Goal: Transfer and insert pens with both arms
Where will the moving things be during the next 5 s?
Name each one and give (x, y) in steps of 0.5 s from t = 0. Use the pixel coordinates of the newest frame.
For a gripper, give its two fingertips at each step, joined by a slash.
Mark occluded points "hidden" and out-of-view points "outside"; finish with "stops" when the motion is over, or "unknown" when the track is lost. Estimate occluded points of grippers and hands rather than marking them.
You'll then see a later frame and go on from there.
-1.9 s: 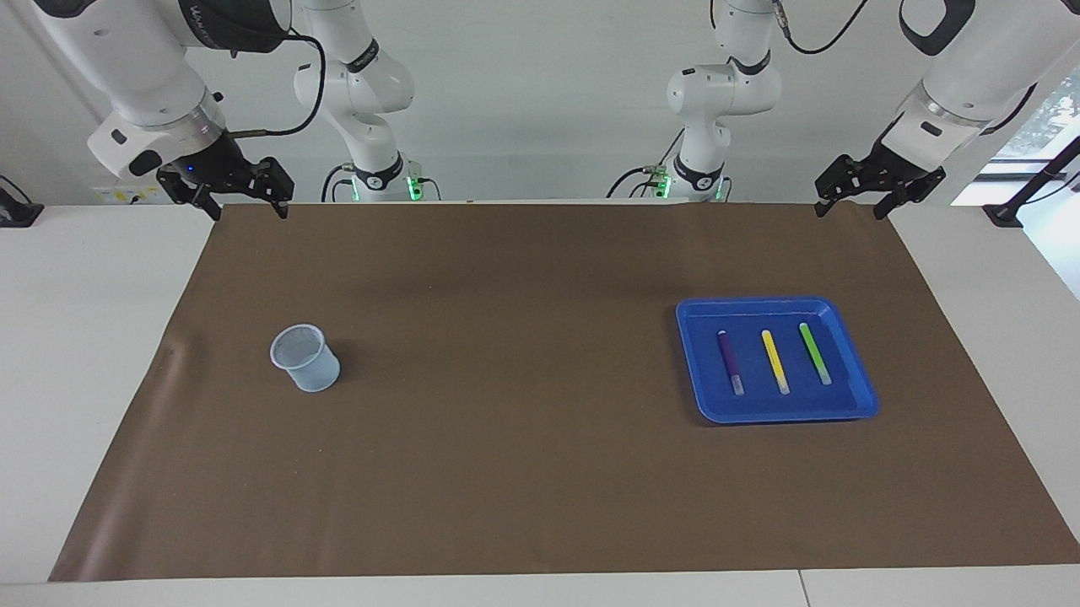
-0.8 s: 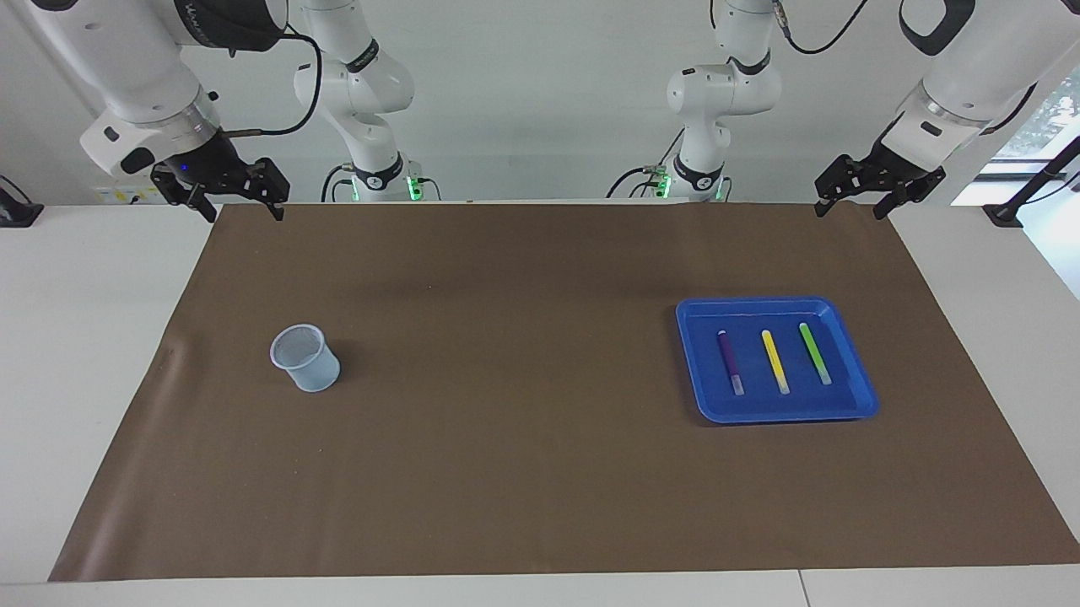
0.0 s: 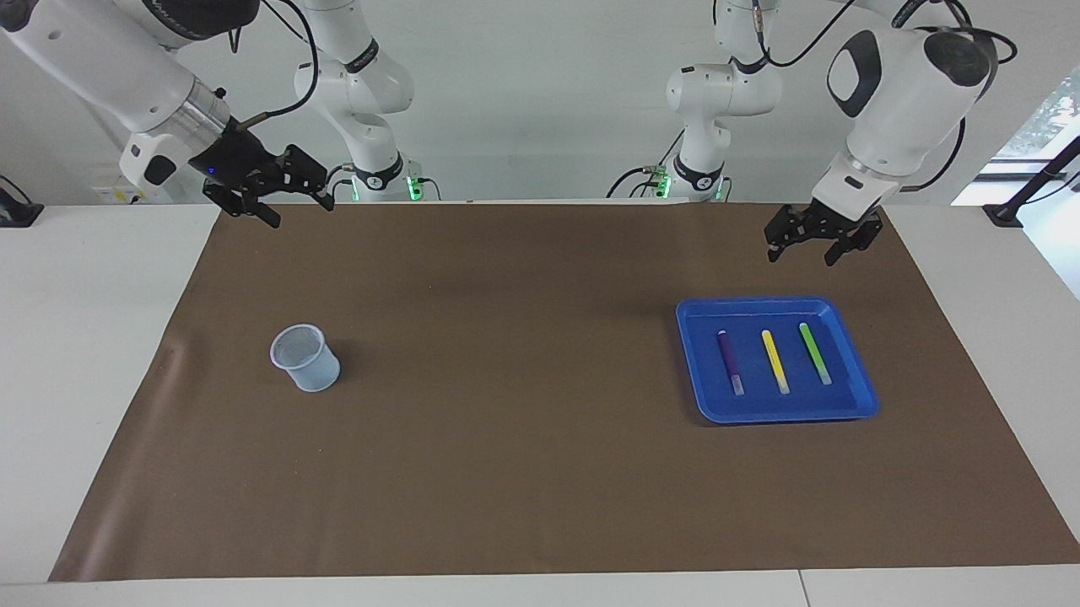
purple pen: (731, 363) (731, 363) (731, 363) (731, 362) (734, 359) (737, 343) (670, 331) (550, 308) (519, 301) (508, 298) (507, 298)
robot's left gripper: (767, 272)/(818, 275) (720, 339)/(767, 340) (706, 370)/(747, 371) (719, 373)/(737, 374) (729, 371)/(737, 371) (733, 352)/(740, 349) (645, 339)/(649, 333) (557, 321)/(560, 315) (522, 309)/(524, 303) stops
robot's right gripper: (285, 222)/(335, 205) (292, 223)/(342, 206) (311, 229)/(358, 208) (328, 231)/(370, 210) (348, 233)/(383, 214) (365, 225)/(396, 206) (414, 252)/(435, 236) (463, 276)/(485, 266) (467, 280)/(487, 270) (470, 283)/(488, 276) (477, 283)/(486, 278)

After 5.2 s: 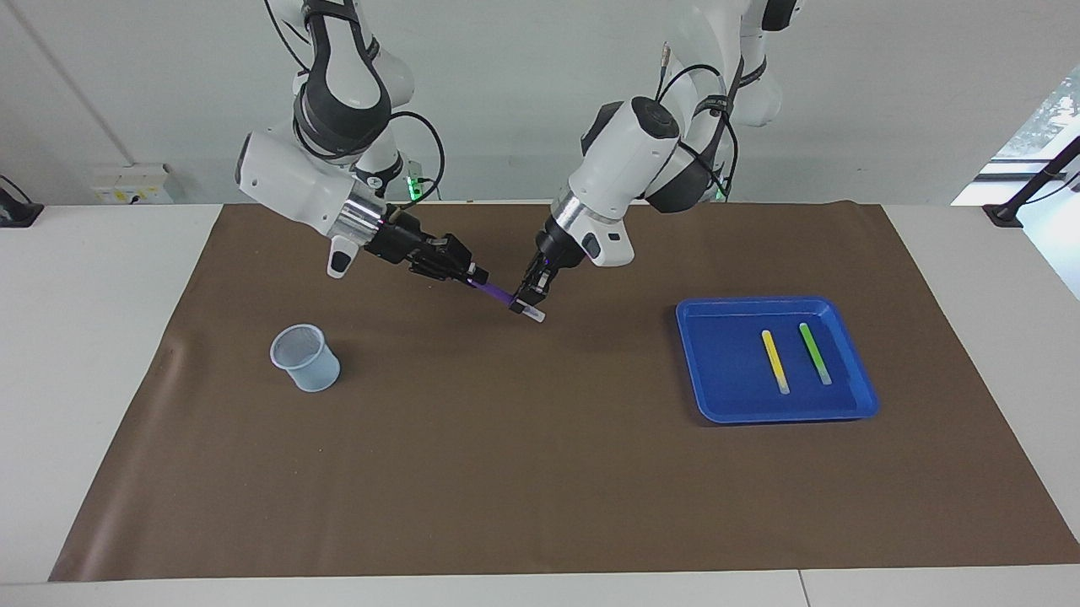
purple pen: (506, 298) (505, 300) (475, 300) (370, 293) (294, 300) (284, 320) (301, 340) stops
yellow pen: (775, 363) (775, 363) (775, 363) (775, 363) (775, 363) (775, 363) (775, 363) (773, 358) (739, 330) (691, 324) (571, 318)
robot's left gripper: (515, 310)/(516, 304) (512, 313)/(517, 301) (524, 325)/(543, 298) (606, 351)/(643, 335) (706, 360)/(752, 359) (758, 364)/(804, 370) (759, 372)/(783, 376) (770, 372)/(778, 372) (744, 342)/(750, 339) (655, 339)/(658, 334) (574, 330)/(575, 324)
robot's right gripper: (478, 282)/(486, 279) (480, 281)/(486, 279) (467, 277)/(474, 274) (330, 261)/(340, 257) (266, 283)/(278, 278) (267, 304)/(277, 299) (259, 313)/(293, 299) (261, 308)/(315, 284) (343, 288)/(388, 266) (399, 275)/(431, 261) (445, 287)/(472, 277)

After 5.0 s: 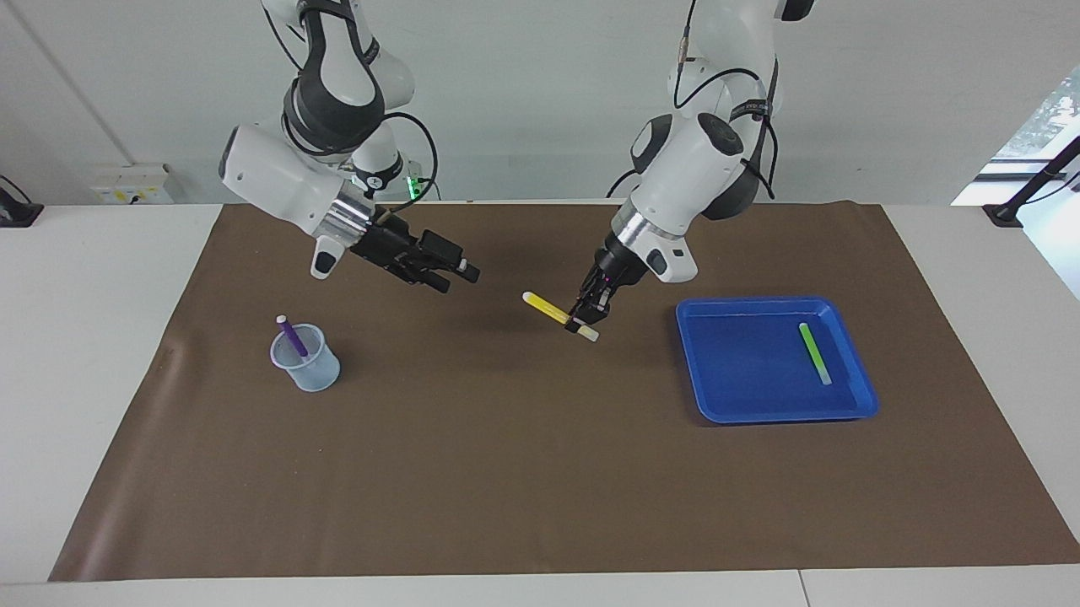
yellow pen: (560, 317) (535, 309) (511, 302) (511, 303) (510, 303) (460, 300) (297, 309) (280, 330) (287, 329) (309, 352) (310, 352)
robot's left gripper: (570, 329)/(571, 323) (529, 318)/(529, 312) (523, 315)/(524, 309) (523, 316)/(523, 310) (522, 317)/(523, 310) (553, 337)/(565, 309) (638, 358)/(671, 341) (736, 358)/(777, 354) (785, 360)/(830, 359) (791, 362)/(822, 360) (798, 356)/(806, 356)
robot's right gripper: (449, 288)/(476, 278) (465, 291)/(490, 282) (474, 290)/(493, 283) (483, 289)/(493, 285) (485, 287)/(490, 285) (411, 275)/(419, 272) (276, 302)/(286, 297) (263, 320)/(274, 315) (269, 316)/(279, 311) (249, 320)/(295, 297) (344, 302)/(391, 275)

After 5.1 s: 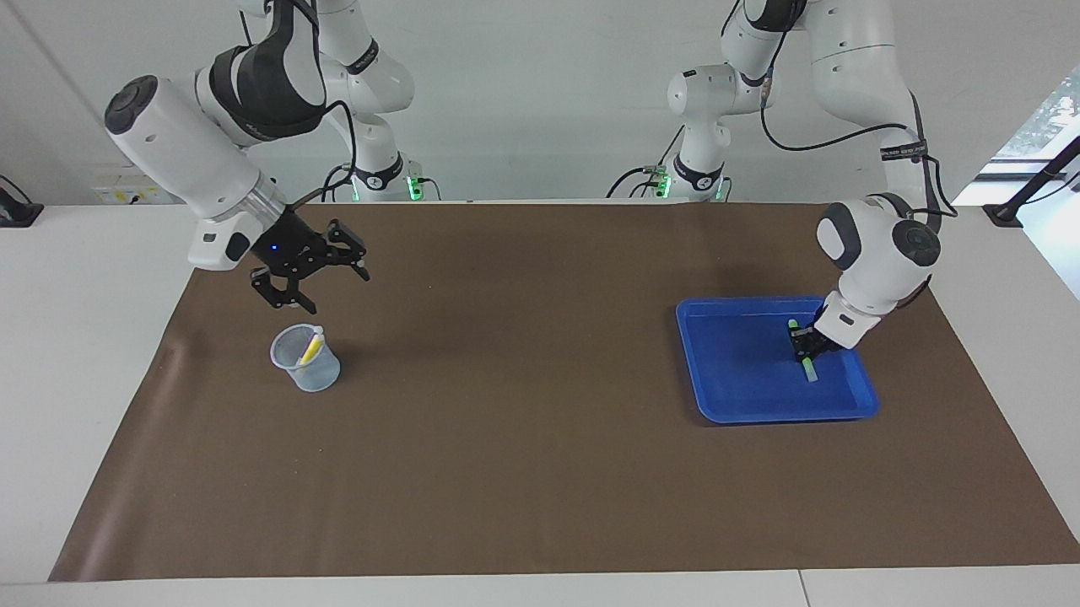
green pen: (803, 351) (748, 334) (673, 332) (577, 327) (549, 320) (528, 312) (526, 312) (526, 310) (475, 300) (374, 299) (300, 323)
robot's left gripper: (798, 352)/(806, 351) (747, 345)/(753, 341) (641, 342)/(643, 336) (583, 337)/(583, 331) (545, 328)/(545, 322) (533, 322)/(534, 316) (532, 321)/(533, 315) (532, 322)/(533, 315) (558, 340)/(574, 313) (651, 351)/(682, 334) (741, 332)/(780, 327)
robot's right gripper: (374, 293)/(420, 270) (448, 275)/(485, 264) (479, 282)/(511, 276) (486, 300)/(513, 291) (494, 299)/(520, 290) (500, 300)/(520, 293) (505, 302)/(514, 299) (508, 299)/(513, 297) (457, 290)/(465, 287) (322, 295)/(332, 290) (277, 327)/(287, 321)

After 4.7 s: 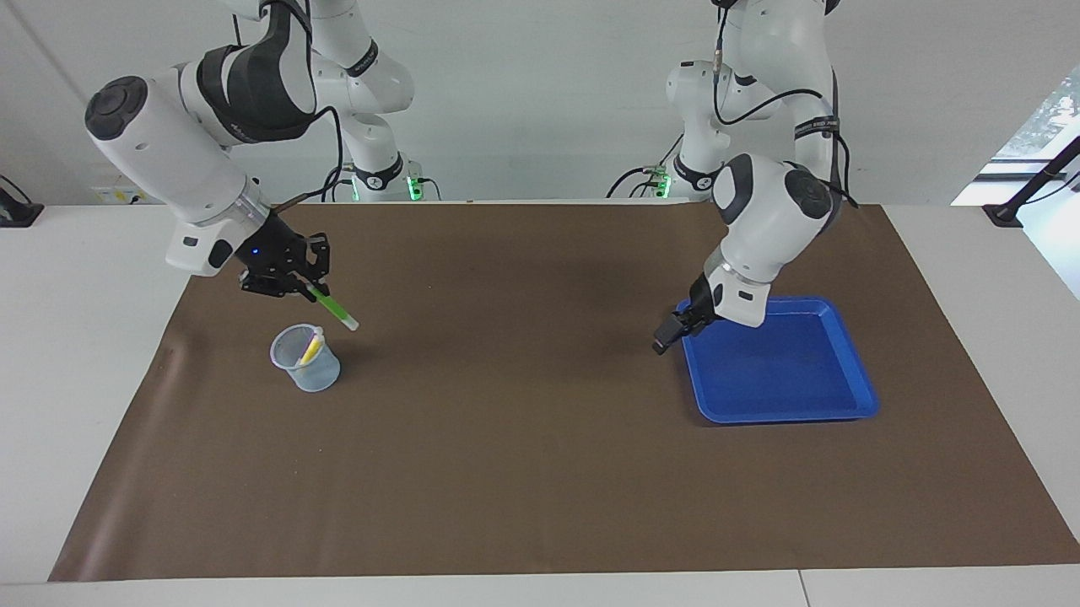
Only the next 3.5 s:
green pen: (327, 302) (283, 336) (279, 336) (302, 356) stops
robot's left gripper: (688, 347)/(722, 335) (774, 317)/(816, 317) (822, 276)/(873, 279) (844, 231)/(900, 235) (833, 237)/(888, 236) stops
robot's right gripper: (291, 311)/(302, 305) (271, 332)/(281, 325) (267, 328)/(277, 321) (261, 329)/(288, 312) (230, 306)/(287, 277) (230, 221)/(295, 201) (219, 211)/(285, 195) (219, 209)/(286, 196)

